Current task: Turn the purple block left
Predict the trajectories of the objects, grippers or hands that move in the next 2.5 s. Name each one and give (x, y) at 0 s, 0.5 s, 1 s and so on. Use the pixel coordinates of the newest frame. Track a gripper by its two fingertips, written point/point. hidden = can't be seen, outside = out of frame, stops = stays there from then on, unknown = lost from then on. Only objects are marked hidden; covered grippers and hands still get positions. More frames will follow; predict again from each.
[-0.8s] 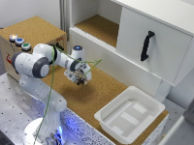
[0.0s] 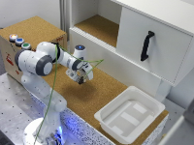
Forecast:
purple block: (81, 81) (81, 80) (81, 79) (81, 78) (80, 77) (80, 75)
gripper: (86, 78)/(83, 75) (84, 74)/(81, 72) (84, 74)/(80, 74) (82, 73)/(79, 75) (81, 70)/(78, 72) (83, 68)/(79, 70)

